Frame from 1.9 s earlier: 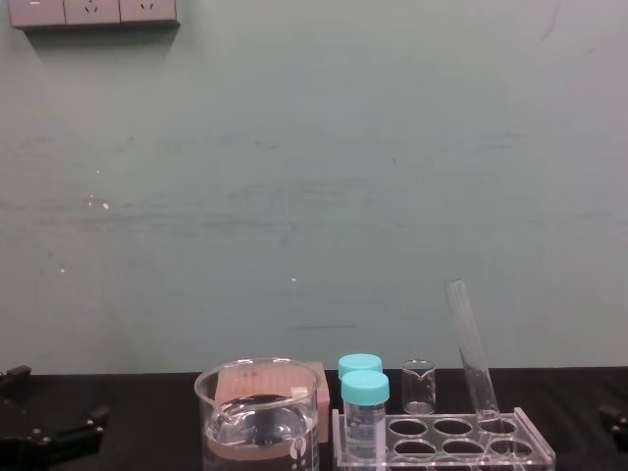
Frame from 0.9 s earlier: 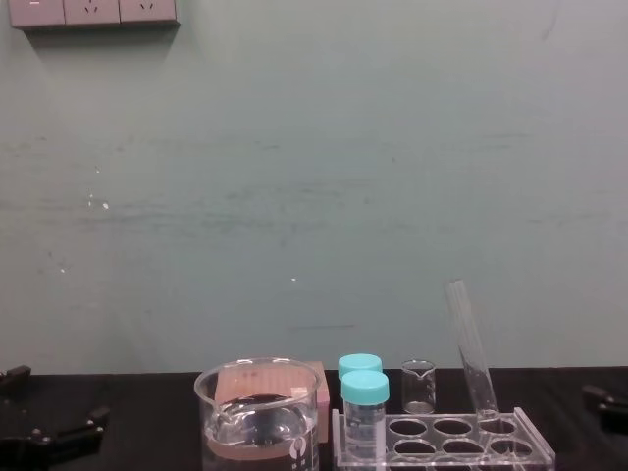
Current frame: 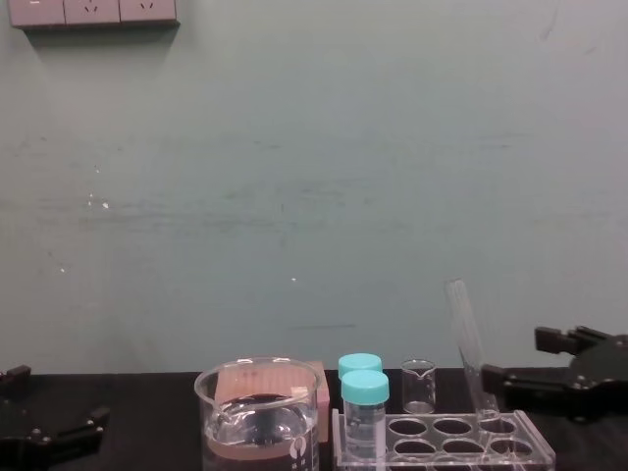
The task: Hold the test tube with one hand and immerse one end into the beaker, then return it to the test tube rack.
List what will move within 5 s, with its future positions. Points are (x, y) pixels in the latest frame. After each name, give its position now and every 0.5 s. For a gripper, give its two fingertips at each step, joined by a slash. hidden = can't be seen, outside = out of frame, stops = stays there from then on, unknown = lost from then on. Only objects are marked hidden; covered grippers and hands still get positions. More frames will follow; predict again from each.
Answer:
clear glass test tube: (481, 384) (481, 384) (481, 384) (481, 384) (481, 384) (481, 384) (482, 383) (485, 381) (487, 373) (495, 344) (503, 316)
right black gripper: (487, 378)/(540, 339) (444, 350)/(498, 316) (434, 352)/(487, 319) (427, 354)/(480, 321) (431, 355)/(486, 323) (433, 353)/(483, 324) (443, 346)/(473, 328) (451, 342)/(469, 330) (455, 332)/(473, 321) (464, 300)/(483, 289) (473, 267)/(493, 258)

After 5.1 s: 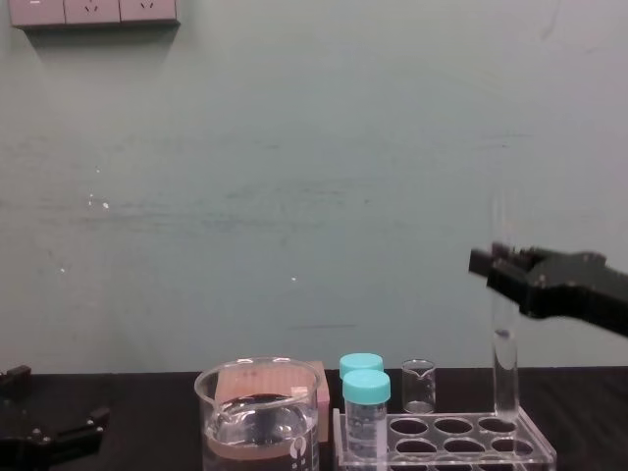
clear glass test tube: (504, 310) (547, 272) (583, 244) (586, 253) (585, 257) (585, 257) (581, 259) (511, 216) (400, 183) (307, 209) (263, 255)
right black gripper: (475, 261)/(495, 252) (520, 223)/(541, 215) (556, 195)/(580, 186) (559, 204)/(582, 195) (556, 209)/(580, 199) (556, 209)/(580, 199) (553, 210)/(577, 201) (488, 167)/(510, 158) (380, 131)/(400, 123) (283, 155)/(302, 147) (235, 202)/(254, 194)

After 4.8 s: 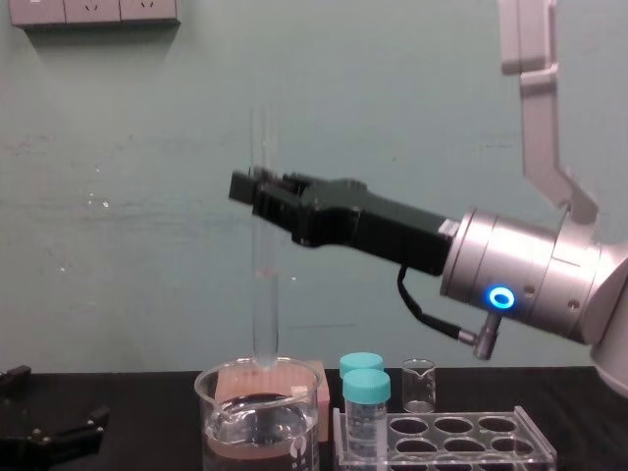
clear glass test tube: (264, 239) (263, 278) (261, 317) (265, 339) (269, 341) stops
right black gripper: (237, 186)/(255, 179) (234, 226)/(251, 217) (231, 266)/(248, 255) (233, 288)/(250, 277) (238, 290)/(254, 280) stops

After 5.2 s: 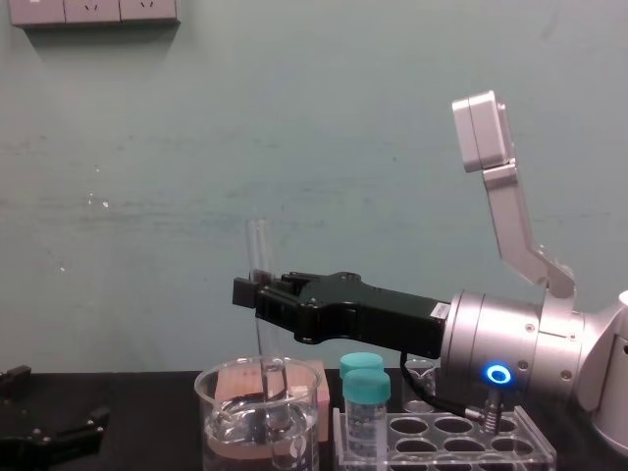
clear glass test tube: (271, 342) (269, 344) (265, 345) (264, 344) (264, 345) (264, 346) (263, 347) (261, 292) (273, 178) (391, 181) (471, 205)
right black gripper: (239, 291)/(256, 281) (237, 292)/(253, 281) (234, 293)/(250, 283) (233, 292)/(249, 282) (232, 293)/(248, 283) (232, 295)/(248, 285) (232, 296)/(248, 286) (231, 237)/(247, 228) (246, 121)/(264, 114) (367, 123)/(387, 115) (447, 148)/(469, 140)

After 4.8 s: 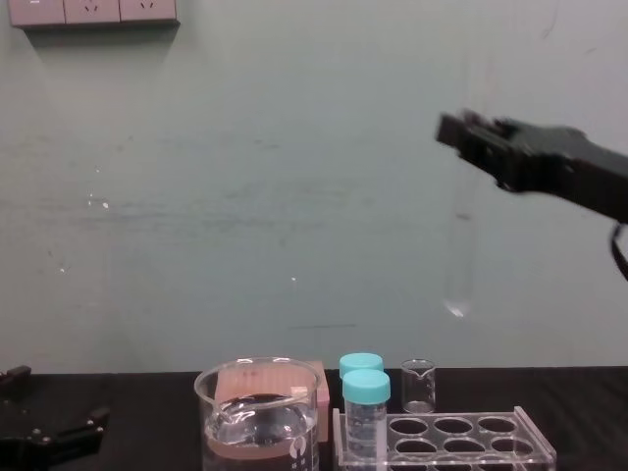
clear glass test tube: (467, 187) (478, 232) (488, 276) (498, 320) (497, 325) (495, 333) (495, 346) (496, 356) (494, 361) (491, 367) (490, 372)
right black gripper: (444, 129)/(465, 121) (453, 176)/(474, 168) (462, 223)/(483, 215) (471, 271)/(492, 262) (470, 276)/(490, 267) (468, 283)/(489, 275) (469, 296)/(489, 287) (470, 307)/(489, 298) (466, 315)/(486, 306) (463, 322)/(483, 313) (462, 327)/(481, 318)

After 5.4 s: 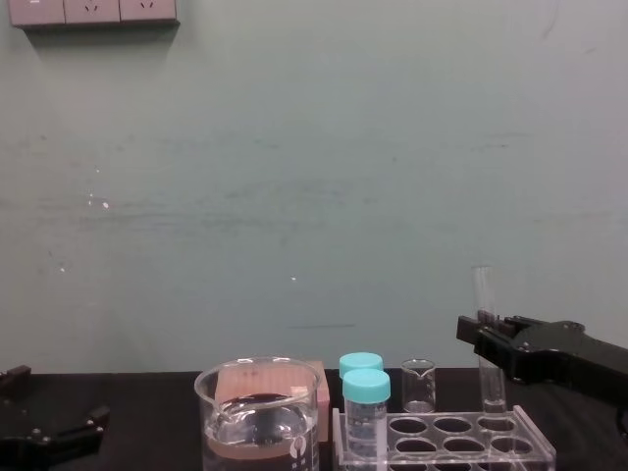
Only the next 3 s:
right black gripper: (462, 329)/(481, 319) (454, 330)/(486, 318) (446, 316)/(497, 299) (530, 268)/(592, 253) outside (613, 358)/(626, 330) (605, 360)/(626, 332)

